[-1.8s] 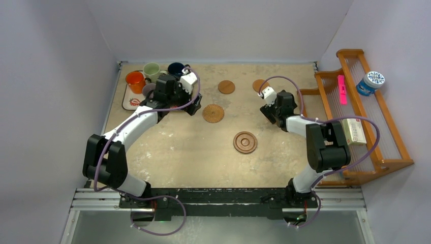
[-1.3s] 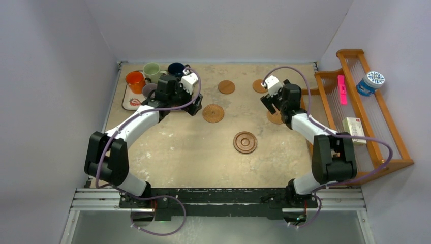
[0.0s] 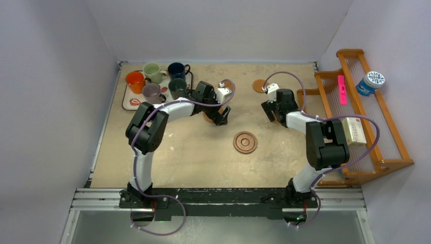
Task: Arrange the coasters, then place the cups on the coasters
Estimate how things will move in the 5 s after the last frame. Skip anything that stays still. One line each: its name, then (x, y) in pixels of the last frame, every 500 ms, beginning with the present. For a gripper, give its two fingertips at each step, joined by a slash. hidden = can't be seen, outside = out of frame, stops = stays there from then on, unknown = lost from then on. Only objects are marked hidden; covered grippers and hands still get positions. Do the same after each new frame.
robot's left gripper: (218, 112)/(228, 123) (221, 114)/(230, 125) (222, 114)/(231, 125) (221, 114)/(231, 126) (219, 102)/(229, 115) (185, 94)/(199, 106) (177, 105)/(191, 117) (177, 105)/(191, 116) (177, 105)/(191, 117) (177, 105)/(191, 116) (203, 72)/(216, 85)
robot's right gripper: (273, 113)/(289, 105) (277, 113)/(294, 105) (277, 115)/(293, 106) (277, 118)/(292, 108) (275, 117)/(291, 107) (247, 119)/(260, 104) (248, 136)/(256, 120) (245, 144)/(251, 127) (247, 148)/(251, 130) (246, 148)/(251, 130) (249, 89)/(265, 77)

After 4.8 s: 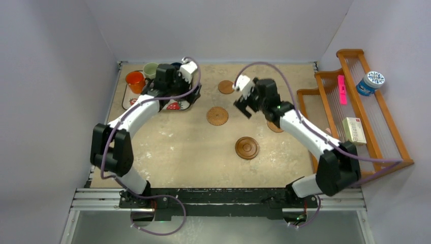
robot's left gripper: (186, 84)/(201, 96) (216, 74)/(229, 84) (210, 76)/(224, 85) (214, 76)/(227, 85) (224, 75)/(237, 86) (222, 73)/(234, 83) (220, 71)/(233, 82) (211, 83)/(224, 95) (206, 90)/(218, 103) (206, 93)/(217, 106) (204, 87)/(216, 100)
robot's right gripper: (243, 109)/(256, 93) (260, 92)/(277, 84) (264, 93)/(283, 85) (263, 97)/(282, 89) (265, 96)/(284, 88) (265, 93)/(283, 86) (262, 82)/(280, 75) (263, 83)/(280, 77) (262, 86)/(279, 79) stops

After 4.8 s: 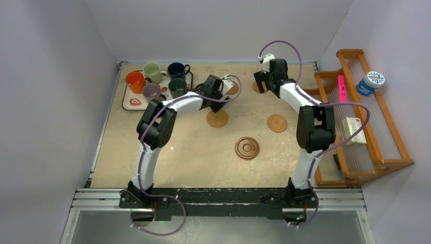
robot's left gripper: (205, 92)/(217, 105) (200, 81)/(213, 94) (188, 93)/(202, 108) (169, 104)/(185, 117) (167, 101)/(184, 114) (166, 102)/(183, 115) (155, 96)/(174, 107) (130, 79)/(151, 83) (126, 71)/(145, 73) (124, 68)/(143, 69) (126, 74)/(144, 74)
robot's right gripper: (263, 87)/(280, 80) (264, 92)/(280, 84) (267, 109)/(282, 97) (246, 121)/(258, 108) (245, 130)/(256, 116) (247, 136)/(257, 121) (247, 124)/(260, 110) (247, 118)/(261, 103) (246, 122)/(259, 107) stops

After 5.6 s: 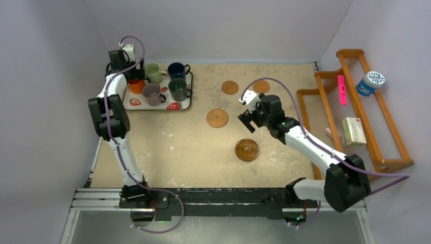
robot's left gripper: (126, 74)/(144, 75) (125, 74)/(143, 74) (125, 74)/(142, 74) (124, 75)/(142, 74) (124, 76)/(142, 75) (123, 76)/(141, 75) (122, 77)/(140, 77) (120, 81)/(139, 82) (115, 84)/(134, 87) (113, 89)/(133, 92) (120, 90)/(139, 92)

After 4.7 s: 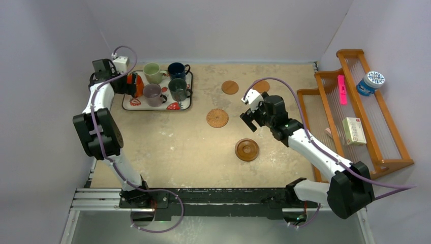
orange mug: (135, 86) (135, 86) (135, 86) (135, 86) (134, 86) (133, 86) (123, 71) (148, 79) (175, 89) (193, 100) (207, 109)
robot's left gripper: (118, 87)/(136, 90) (122, 90)/(140, 91) (125, 89)/(139, 90) (128, 90)/(138, 91) (131, 91)/(134, 91) (130, 92)/(132, 92) (119, 79)/(122, 79) (142, 79)/(145, 80) (170, 93)/(173, 94) (184, 105)/(187, 107) (198, 112)/(200, 115)
robot's right gripper: (248, 120)/(262, 105) (248, 120)/(262, 105) (248, 120)/(262, 105) (248, 120)/(262, 105) (248, 120)/(262, 105) (248, 120)/(262, 105) (248, 120)/(262, 105) (250, 118)/(264, 103) (260, 113)/(276, 100) (263, 120)/(279, 109) (263, 113)/(282, 104)

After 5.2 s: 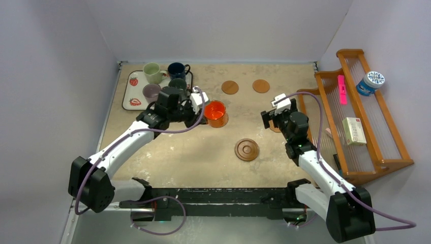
orange mug: (215, 113) (223, 115) (233, 120) (245, 130) (246, 132) (247, 133) (248, 135) (247, 141) (247, 143) stops
robot's left gripper: (205, 117)/(206, 119) (214, 116)/(215, 119) (223, 121)/(223, 124) (236, 130)/(236, 133) (236, 131)/(236, 134) (237, 132)/(237, 135) (238, 135)/(238, 138) (238, 139)/(238, 142) stops
robot's right gripper: (263, 112)/(283, 104) (265, 110)/(285, 103) (268, 109)/(288, 103) (270, 108)/(290, 103) stops

